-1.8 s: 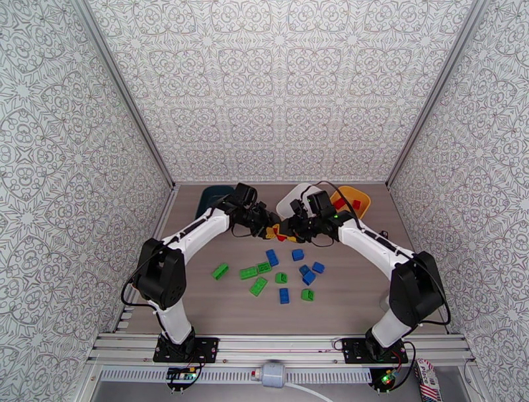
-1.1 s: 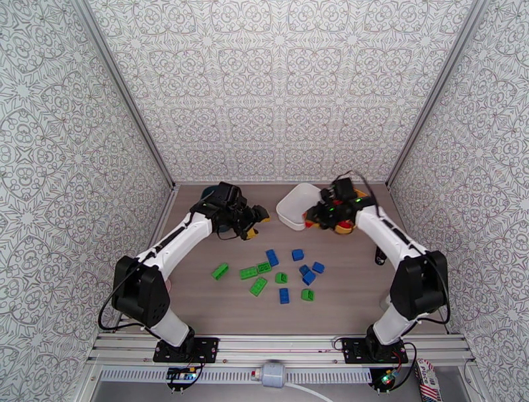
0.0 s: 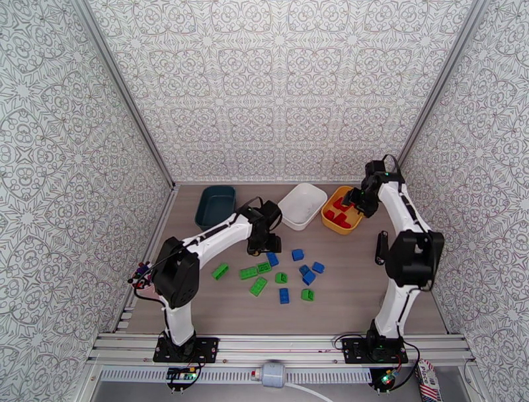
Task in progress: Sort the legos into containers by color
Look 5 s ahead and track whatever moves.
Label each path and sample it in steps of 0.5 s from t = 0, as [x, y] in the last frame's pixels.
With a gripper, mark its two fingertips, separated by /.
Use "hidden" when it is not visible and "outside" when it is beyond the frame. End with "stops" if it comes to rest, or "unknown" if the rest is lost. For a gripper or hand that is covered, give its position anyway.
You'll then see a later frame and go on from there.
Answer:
long blue lego brick: [272, 257] [272, 258] [273, 258] [274, 258] [274, 252] [271, 221] [276, 206] [279, 206] [290, 202] [301, 198] [298, 206]
left gripper: [255, 255]/[276, 254] [258, 258]/[278, 255] [263, 256]/[279, 254] [269, 254]/[279, 254] [268, 249]/[279, 247] [265, 224]/[273, 215] [271, 210]/[276, 198] [275, 208]/[280, 195] [262, 213]/[274, 202] [248, 219]/[266, 211] [250, 238]/[270, 234]
right gripper: [343, 203]/[359, 215] [319, 226]/[337, 235] [318, 234]/[336, 243] [319, 239]/[338, 248] [310, 233]/[328, 243] [289, 214]/[302, 229] [280, 202]/[290, 218] [279, 199]/[286, 212] [288, 198]/[296, 209] [299, 197]/[307, 205] [301, 200]/[313, 209]

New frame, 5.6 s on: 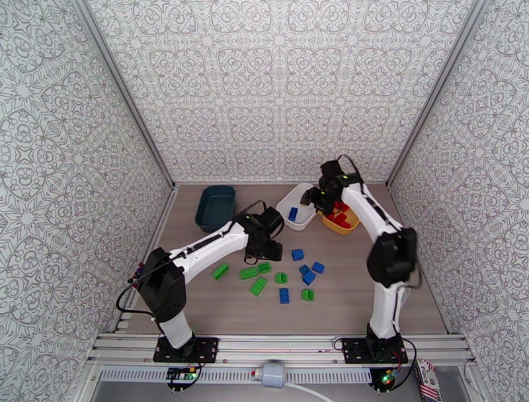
long blue lego brick: [284, 295] [284, 295] [284, 295] [284, 297] [286, 267] [289, 224] [288, 210] [297, 215] [297, 215] hidden hidden
left gripper: [252, 259]/[274, 261] [265, 285]/[288, 286] [274, 295]/[293, 296] [277, 297]/[290, 298] [280, 268]/[291, 267] [282, 227]/[294, 224] [280, 211]/[292, 206] [275, 218]/[291, 211] [251, 239]/[270, 233] [245, 267]/[264, 263] [248, 266]/[267, 261]
right gripper: [303, 203]/[319, 213] [321, 237]/[340, 246] [327, 250]/[345, 259] [325, 252]/[344, 262] [323, 246]/[341, 257] [321, 238]/[338, 250] [321, 235]/[338, 246] [316, 241]/[334, 251] [298, 258]/[319, 262] [292, 253]/[309, 253] [294, 251]/[305, 251]

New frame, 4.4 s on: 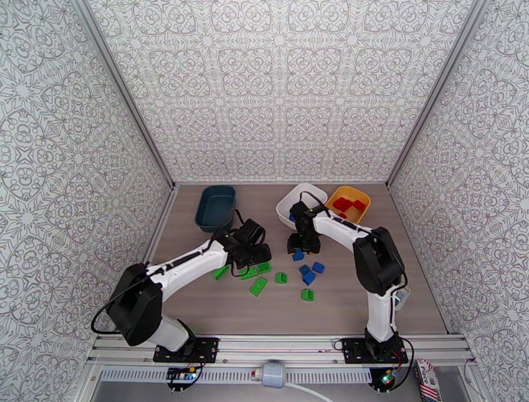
square blue lego brick: [298, 255] [299, 254] [300, 242] [307, 204] [314, 204] [312, 199] stops
square blue lego brick: [309, 278] [309, 278] [309, 278] [309, 278] [309, 278] [309, 278] [309, 278] [309, 278] [305, 276] [305, 273] [306, 251]
left gripper: [246, 267]/[264, 263] [246, 266]/[266, 262] [255, 259]/[275, 253] [262, 233]/[280, 225] [259, 232]/[277, 225] [259, 243]/[277, 237] [255, 254]/[274, 249] [255, 259]/[274, 253] [252, 260]/[272, 254] [254, 255]/[273, 249] [262, 240]/[279, 232]
right gripper: [292, 253]/[311, 253] [294, 253]/[305, 252] [295, 241]/[306, 240] [301, 200]/[313, 204] [302, 200]/[319, 207] [308, 232]/[327, 237] [302, 277]/[322, 279] [298, 281]/[319, 284] [296, 275]/[312, 275] [299, 271]/[311, 271] [301, 249]/[312, 251]

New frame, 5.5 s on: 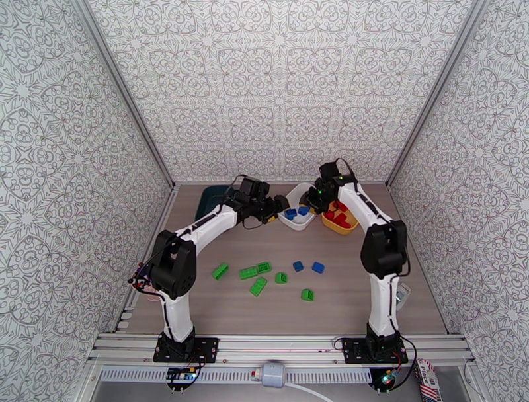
square blue lego brick: [298, 266] [298, 266] [298, 266] [299, 266] [299, 266] [297, 241] [298, 212] [297, 206] [293, 208] stops
left gripper: [271, 221]/[285, 208] [255, 228]/[271, 217] [245, 255]/[264, 248] [242, 269]/[261, 263] [248, 262]/[267, 257] [258, 235]/[276, 228] [263, 219]/[280, 212] [268, 221]/[285, 215] [280, 235]/[298, 233] [300, 258]/[317, 260] [310, 265]/[323, 271]
right gripper: [301, 206]/[312, 212] [300, 210]/[317, 218] [293, 246]/[312, 247] [292, 268]/[308, 264] [293, 268]/[306, 264] [293, 242]/[304, 242] [295, 210]/[305, 215] [299, 204]/[313, 212] [312, 224]/[329, 234] [333, 264]/[351, 274] [344, 285]/[362, 296]

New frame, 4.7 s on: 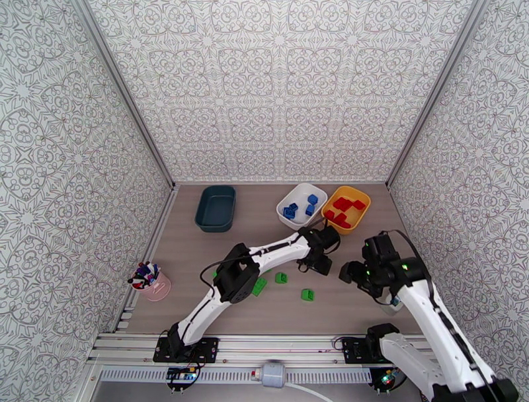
left gripper: [308, 266]/[324, 271] [312, 265]/[322, 270] [305, 247]/[315, 251] [297, 229]/[307, 230] [291, 216]/[304, 213] [284, 213]/[301, 207] [278, 235]/[296, 233] [279, 269]/[297, 275] [286, 294]/[303, 303] [297, 292]/[312, 302] [300, 287]/[310, 294]
right gripper: [341, 280]/[360, 290] [345, 288]/[364, 299] [340, 280]/[358, 292] [335, 271]/[352, 284] [330, 261]/[347, 274] [326, 255]/[344, 267] [325, 264]/[344, 276] [327, 280]/[346, 292] [334, 290]/[353, 301] [337, 295]/[356, 306] [337, 294]/[356, 305]

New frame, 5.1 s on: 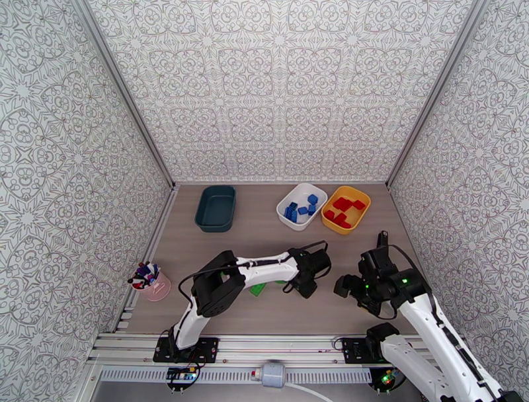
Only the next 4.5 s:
left gripper: [300, 286]/[310, 292] [294, 279]/[304, 285] [263, 253]/[275, 254] [232, 227]/[246, 223] [221, 219]/[237, 214] [240, 237]/[259, 237] [261, 272]/[279, 279] [271, 278]/[285, 286] [275, 275]/[289, 285] [274, 280]/[288, 290]
right gripper: [337, 294]/[355, 304] [331, 284]/[351, 299] [306, 262]/[326, 274] [282, 240]/[300, 250] [273, 236]/[292, 243] [289, 256]/[310, 264] [309, 273]/[330, 282] [314, 278]/[335, 289] stops

